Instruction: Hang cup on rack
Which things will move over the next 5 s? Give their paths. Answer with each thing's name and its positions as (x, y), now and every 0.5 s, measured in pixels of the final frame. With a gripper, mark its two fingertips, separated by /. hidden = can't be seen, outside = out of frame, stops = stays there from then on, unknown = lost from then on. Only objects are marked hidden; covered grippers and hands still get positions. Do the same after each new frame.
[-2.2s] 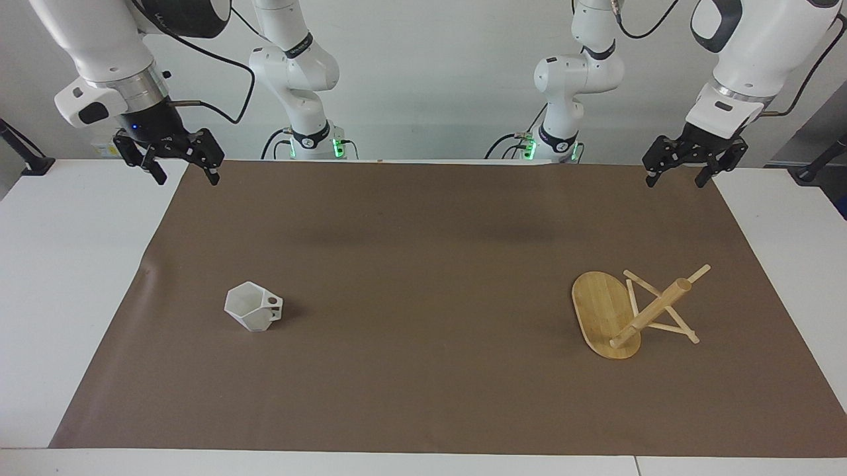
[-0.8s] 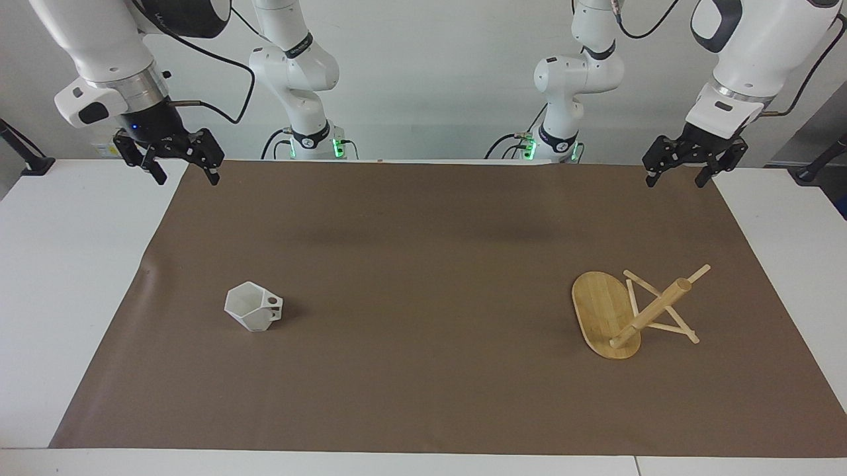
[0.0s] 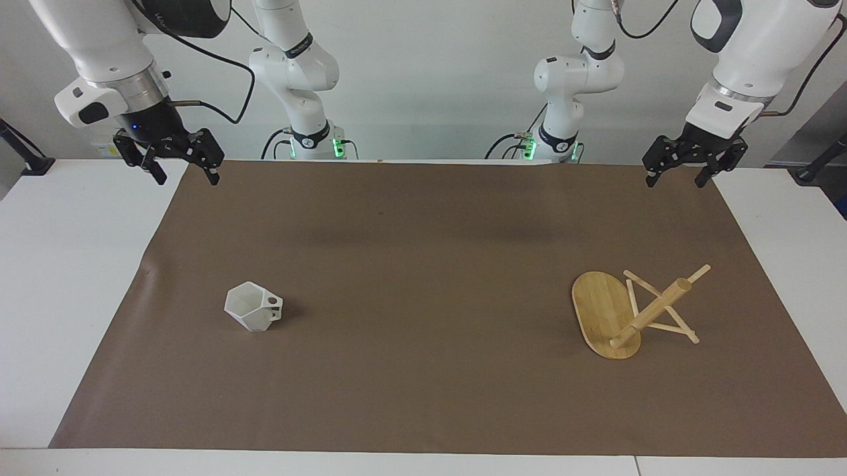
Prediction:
robot's right gripper: (165, 182)/(214, 182) (165, 182)/(214, 182) (161, 201)/(211, 202) (169, 224)/(217, 225) (184, 261)/(229, 261) (191, 293)/(235, 292) (205, 298)/(246, 297) (206, 298)/(247, 297) (208, 299)/(248, 298) (209, 301)/(249, 300) (217, 303)/(243, 303)

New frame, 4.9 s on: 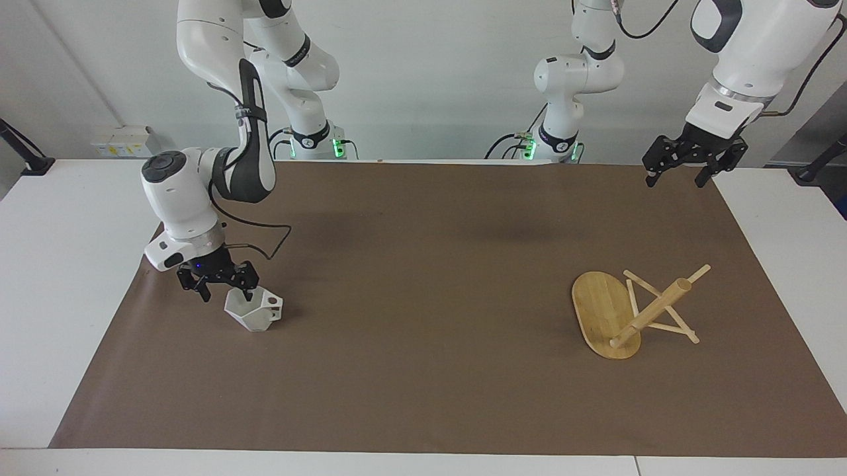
white hexagonal cup: (253, 307) (251, 304) (251, 304) (251, 303) (244, 293) (230, 266) (227, 239) (242, 223) (265, 218) (294, 209) (365, 186)
robot's left gripper: (652, 183)/(698, 183) (652, 183)/(698, 183) (650, 183)/(696, 183) (645, 183)/(691, 183) (636, 181)/(682, 180) (609, 181)/(642, 172) (581, 176)/(605, 161) (577, 174)/(601, 159) (551, 169)/(562, 147) (533, 171)/(529, 142) (520, 194)/(509, 160)
robot's right gripper: (215, 303)/(245, 302) (228, 305)/(233, 304) (228, 304)/(232, 304) (228, 302)/(232, 302) (219, 289)/(223, 289) (206, 268)/(211, 268) (190, 236)/(194, 236) (214, 224)/(218, 224) (242, 220)/(246, 219) (299, 207)/(303, 206) (336, 195)/(340, 193)

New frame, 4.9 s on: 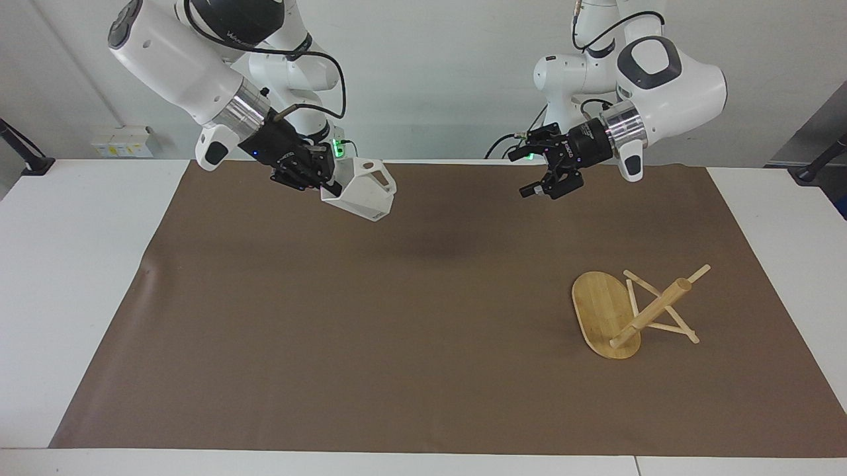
white hexagonal cup: (360, 188) (390, 180) (424, 177) (453, 176) (454, 177) (454, 177) (454, 177) (454, 177) (454, 177) (457, 185) (501, 203)
robot's left gripper: (523, 191)/(512, 158) (486, 203)/(475, 170) (481, 197)/(468, 163) (485, 200)/(469, 164) (494, 211)/(474, 175) (483, 214)/(464, 178) (474, 213)/(458, 179) (468, 210)/(456, 183) (468, 210)/(456, 183) (471, 215)/(458, 187) (515, 229)/(497, 201)
robot's right gripper: (333, 196)/(336, 195) (373, 186)/(377, 185) (412, 183)/(416, 182) (431, 184)/(434, 183) (431, 184)/(435, 183) (430, 184)/(434, 183) (430, 184)/(434, 183) (430, 185)/(433, 183) (425, 185)/(439, 181) (410, 184)/(447, 173) (409, 185)/(446, 173)

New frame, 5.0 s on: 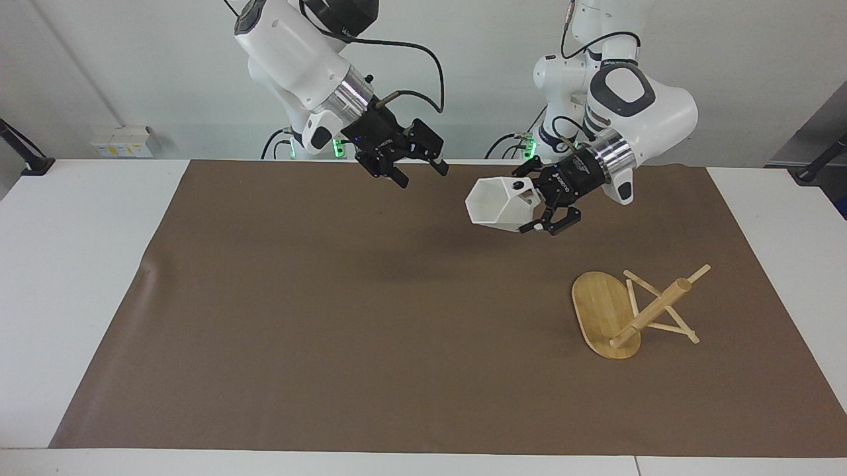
white hexagonal cup: (502, 204) (528, 230) (547, 251) (559, 261) (566, 265) (584, 270) (605, 281) (613, 287) (618, 292) (624, 295) (631, 297)
robot's left gripper: (517, 230)/(498, 201) (557, 257)/(530, 233) (570, 265)/(542, 243) (578, 268)/(548, 249) (593, 273)/(563, 256) (602, 278)/(571, 263) (615, 282)/(585, 269) (619, 287)/(589, 275) (622, 291)/(593, 281) (630, 293)/(602, 285) (638, 291)/(601, 281)
robot's right gripper: (409, 185)/(446, 173) (395, 195)/(434, 178) (358, 214)/(401, 192) (311, 229)/(354, 203) (269, 237)/(309, 207) (230, 238)/(274, 210) (187, 241)/(236, 217) (170, 239)/(223, 221) (154, 232)/(206, 224) (153, 226)/(200, 226) (157, 221)/(202, 224)

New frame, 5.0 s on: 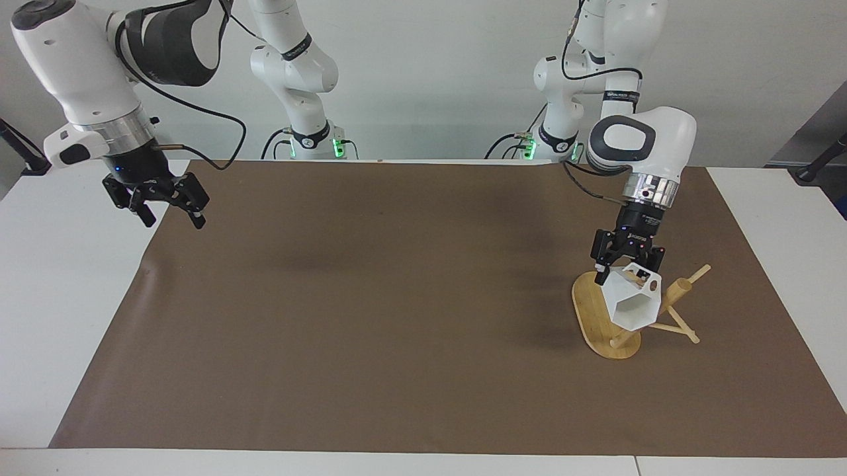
robot's left gripper: (638, 291)/(601, 281) (650, 286)/(612, 277) (653, 272)/(615, 262) (647, 268)/(606, 258) (645, 267)/(602, 248) (648, 244)/(610, 219) (670, 222)/(636, 196) (669, 219)/(658, 194) (679, 214)/(682, 194) (687, 212)/(692, 193) (678, 208)/(704, 195)
robot's right gripper: (157, 221)/(202, 224) (164, 212)/(208, 216) (172, 202)/(215, 205) (181, 193)/(224, 196) (194, 179)/(239, 178) (185, 180)/(230, 180) (172, 186)/(219, 187) (154, 191)/(202, 195) (154, 190)/(202, 195) (164, 190)/(210, 193) (161, 187)/(207, 190)

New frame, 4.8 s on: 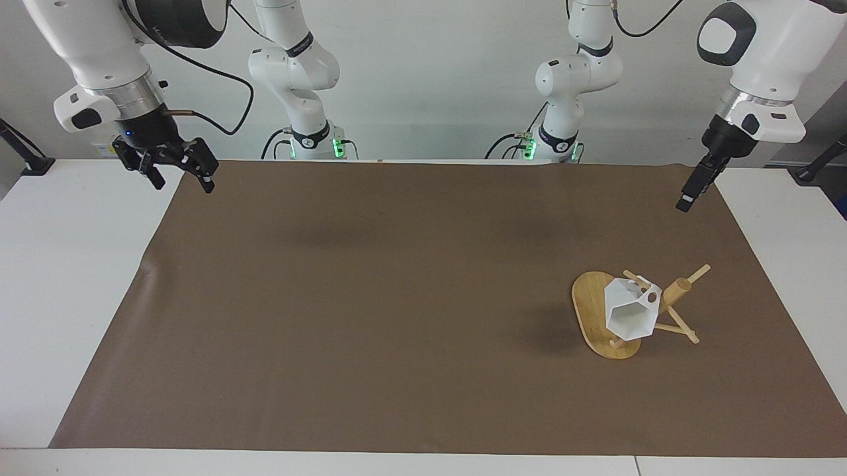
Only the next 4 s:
robot's left gripper: (683, 208)/(701, 191) (667, 203)/(703, 197) (661, 190)/(706, 191) (643, 170)/(691, 174) (628, 171)/(675, 175) (641, 170)/(688, 172) (640, 172)/(687, 174) (635, 176)/(681, 177) (632, 175)/(678, 177)

